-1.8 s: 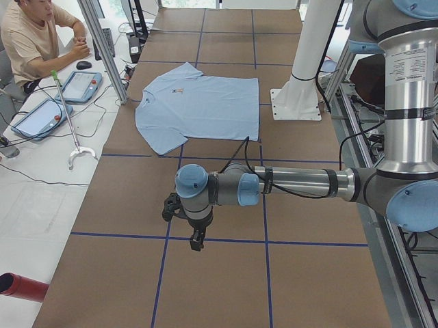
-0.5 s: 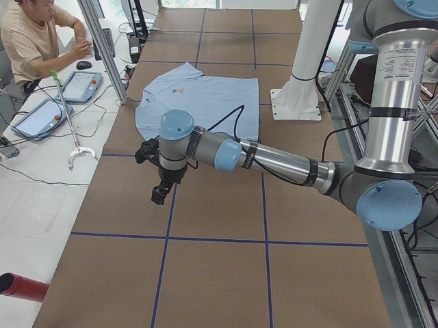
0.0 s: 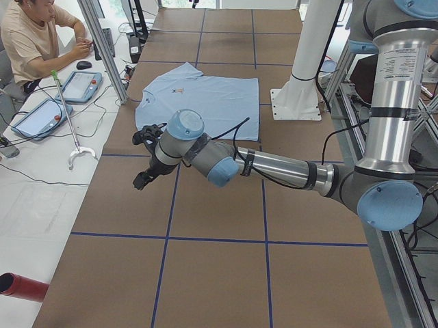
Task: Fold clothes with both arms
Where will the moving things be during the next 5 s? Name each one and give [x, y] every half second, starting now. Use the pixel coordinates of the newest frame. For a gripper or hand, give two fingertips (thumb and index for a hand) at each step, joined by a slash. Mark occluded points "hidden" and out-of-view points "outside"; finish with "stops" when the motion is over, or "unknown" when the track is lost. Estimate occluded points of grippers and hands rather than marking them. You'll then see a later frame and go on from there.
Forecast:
robot's right gripper: [194, 8]/[191, 2] [181, 34]/[181, 28] [182, 56]/[183, 53] [185, 63]/[185, 60] [186, 65]/[186, 62] [186, 65]/[186, 62] [185, 64]/[186, 63] [181, 63]/[181, 63] [180, 73]/[180, 73] [185, 83]/[185, 83] [183, 85]/[183, 85]

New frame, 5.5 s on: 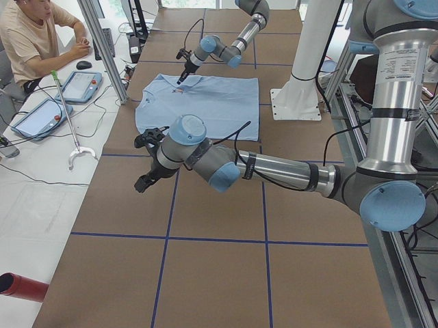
hand on the right: [80, 40]/[88, 43] [76, 44]/[81, 49] [76, 46]/[79, 51] [75, 47]/[79, 52] stops
robot's left gripper: [142, 190]/[163, 176] [140, 189]/[160, 175] [135, 184]/[154, 168] [143, 170]/[154, 153] [152, 154]/[155, 143] [153, 152]/[154, 145] [155, 153]/[157, 148] [159, 154]/[160, 149] [159, 155]/[160, 151] [161, 154]/[161, 152] [159, 142]/[159, 141]
robot's right gripper: [178, 83]/[178, 83] [168, 75]/[172, 69] [162, 48]/[163, 40] [170, 25]/[168, 19] [173, 22]/[171, 16] stops

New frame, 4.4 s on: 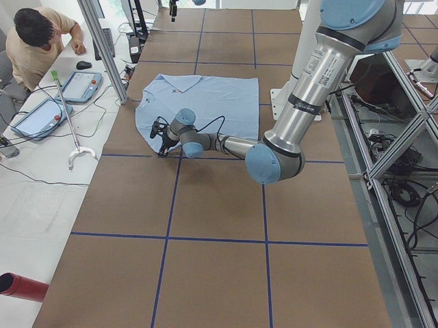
robot's left gripper: [160, 155]/[161, 151] [160, 146]/[160, 145] [162, 129]/[162, 129] [170, 122]/[170, 121] [172, 120]/[172, 120] [171, 122]/[173, 116] [177, 118]/[181, 106] [193, 114]/[197, 100] [222, 122]/[224, 107] [244, 133]/[243, 125] [253, 140]/[251, 132]
robot's right gripper: [173, 22]/[172, 16] [174, 22]/[172, 16] [174, 22]/[172, 16] [174, 22]/[173, 16] [174, 22]/[173, 16] [175, 23]/[173, 17] [184, 33]/[185, 27] [213, 47]/[217, 43] [239, 62]/[244, 59] [244, 65]/[249, 63] [244, 66]/[250, 63]

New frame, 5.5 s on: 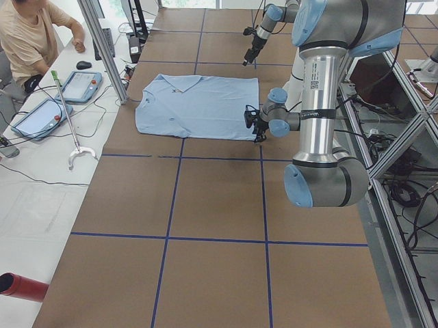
robot's left gripper: [255, 142]/[254, 134] [255, 141]/[254, 135] [256, 139]/[255, 136] [256, 137]/[256, 136] [256, 132]/[256, 132] [256, 130]/[256, 130] [256, 129]/[256, 129] [256, 129]/[256, 129] [256, 128]/[256, 128] [258, 117]/[258, 117] [272, 91]/[272, 91]
robot's right gripper: [244, 66]/[250, 63] [244, 66]/[250, 63] [245, 67]/[250, 64] [248, 70]/[253, 67] [255, 76]/[259, 73] [257, 80]/[261, 76] [257, 80]/[259, 77] [256, 80]/[258, 78] [257, 80]/[257, 80] [255, 73]/[255, 73] [262, 50]/[262, 50]

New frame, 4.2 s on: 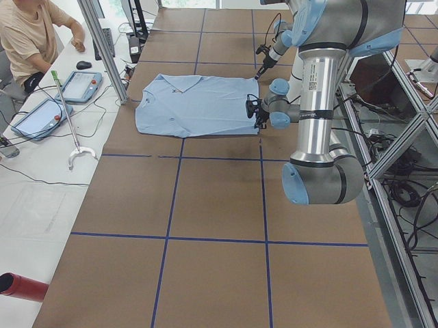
robot's left gripper: [256, 126]/[256, 126] [266, 101]/[266, 101] [267, 87]/[267, 87] [230, 90]/[230, 90] [199, 102]/[199, 102] [174, 119]/[174, 119] [168, 134]/[168, 134] [169, 137]/[171, 132] [185, 134]/[190, 122] [215, 141]/[217, 128] [222, 143]/[222, 136]
robot's right gripper: [256, 79]/[256, 79] [260, 61]/[260, 61] [258, 46]/[258, 46] [233, 43]/[233, 43] [203, 52]/[203, 51] [183, 66]/[183, 66] [179, 74]/[179, 74] [176, 74]/[179, 72] [176, 70]/[183, 63] stops

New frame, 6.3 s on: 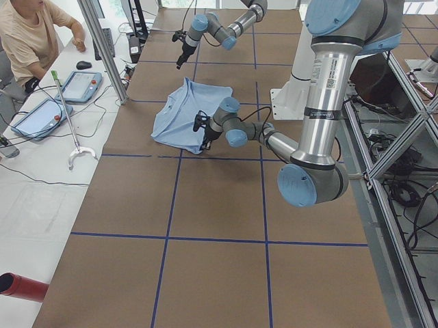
light blue T-shirt: [191, 117] [182, 125] [178, 129] [175, 130] stops
robot's left gripper: [200, 150]/[200, 150] [155, 158]/[155, 158] [131, 160]/[132, 160] [137, 157]/[145, 148] [140, 154]/[150, 142] stops
robot's right gripper: [178, 68]/[185, 61] [178, 68]/[185, 61] [178, 68]/[184, 61] [176, 75]/[184, 69] [177, 92]/[182, 88] [182, 102]/[186, 98] [184, 104]/[188, 100] [185, 104]/[188, 101] [186, 104]/[188, 101] [186, 104]/[188, 102] [186, 101]/[186, 101]

